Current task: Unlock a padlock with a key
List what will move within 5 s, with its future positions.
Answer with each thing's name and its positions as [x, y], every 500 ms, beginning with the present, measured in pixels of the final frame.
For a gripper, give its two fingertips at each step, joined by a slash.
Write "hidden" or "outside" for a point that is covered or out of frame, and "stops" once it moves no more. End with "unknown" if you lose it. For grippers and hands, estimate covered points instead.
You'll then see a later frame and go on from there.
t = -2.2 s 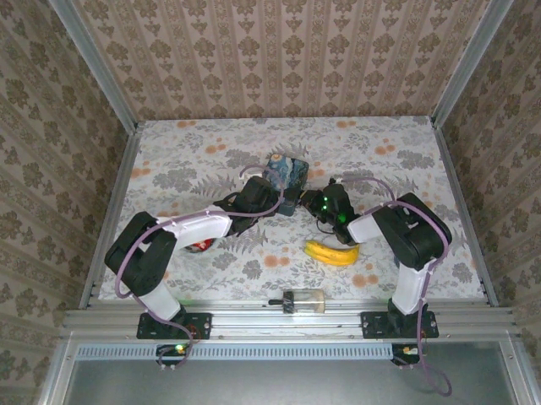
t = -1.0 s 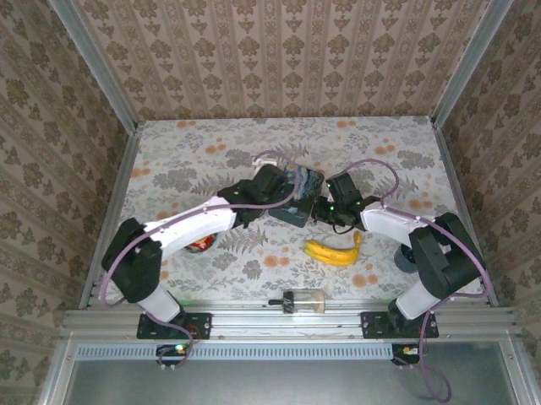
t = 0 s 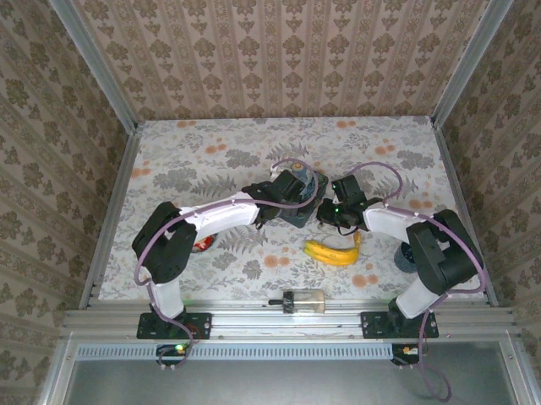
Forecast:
small black padlock: [320, 208] [319, 207] [318, 204] [317, 201] [316, 198] [318, 195] [320, 196] [321, 198] stops
robot's left gripper: [264, 192]/[293, 197] [265, 192]/[293, 197] [267, 192]/[292, 196] [267, 193]/[291, 197] [266, 194]/[290, 197] [266, 194]/[289, 196] [266, 194]/[289, 196] [264, 194]/[288, 196] [264, 194]/[287, 196] [262, 194]/[290, 198] [270, 203]/[298, 211]
robot's right gripper: [320, 212]/[323, 213] [319, 209]/[320, 209] [319, 201]/[320, 202] [318, 199]/[320, 199] [318, 192]/[319, 193] [321, 191]/[322, 192] [322, 191]/[324, 192] [323, 195]/[329, 199] [323, 196]/[329, 200] [322, 200]/[324, 201] [328, 199]/[329, 199]

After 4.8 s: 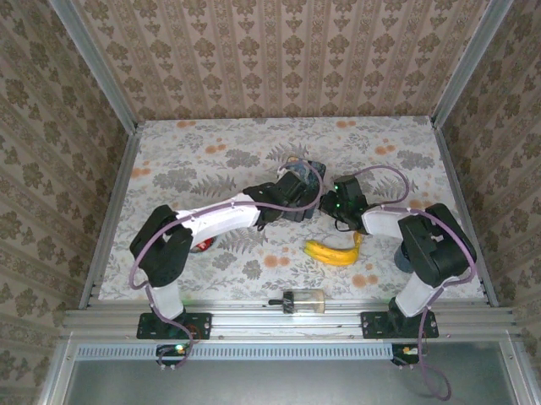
small black padlock: [322, 200] [327, 198] [329, 194] [333, 192] [343, 201] [349, 204] [349, 200] stops
robot's left gripper: [272, 195]/[301, 203] [266, 208]/[293, 216] [266, 209]/[292, 217] [256, 203]/[283, 208] [243, 197]/[273, 200] [240, 197]/[270, 198] [244, 197]/[274, 198] [256, 204]/[284, 203] [279, 209]/[302, 205] [293, 204]/[312, 199] [279, 190]/[294, 183]
robot's right gripper: [325, 199]/[326, 200] [330, 196]/[330, 196] [328, 192]/[329, 192] [336, 188]/[336, 189] [348, 201]/[348, 202] [353, 206]/[354, 206] [352, 196]/[356, 198] [351, 166]/[366, 170] [314, 142]/[330, 141] [305, 154]/[319, 154] [313, 168]/[325, 170]

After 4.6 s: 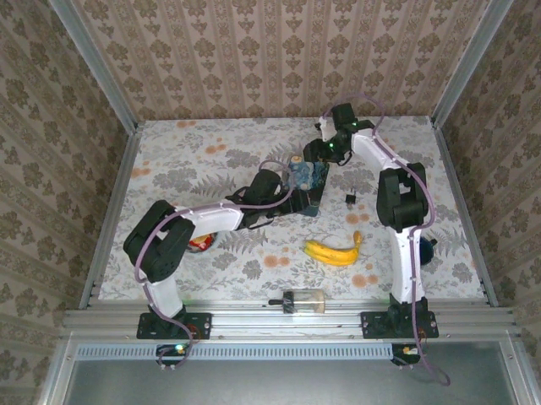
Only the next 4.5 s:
robot's left gripper: [292, 203]/[309, 197] [278, 186]/[293, 178] [280, 173]/[295, 166] [250, 166]/[270, 155] [163, 187]/[195, 180] [138, 206]/[169, 196] [158, 200]/[187, 196] [170, 186]/[198, 188] stops
robot's right gripper: [305, 156]/[319, 156] [314, 171]/[327, 174] [317, 175]/[330, 179] [334, 167]/[353, 170] [380, 188]/[413, 195] [384, 191]/[416, 198] [386, 186]/[416, 193] [379, 181]/[409, 187] [360, 186]/[388, 184] [359, 186]/[387, 184]

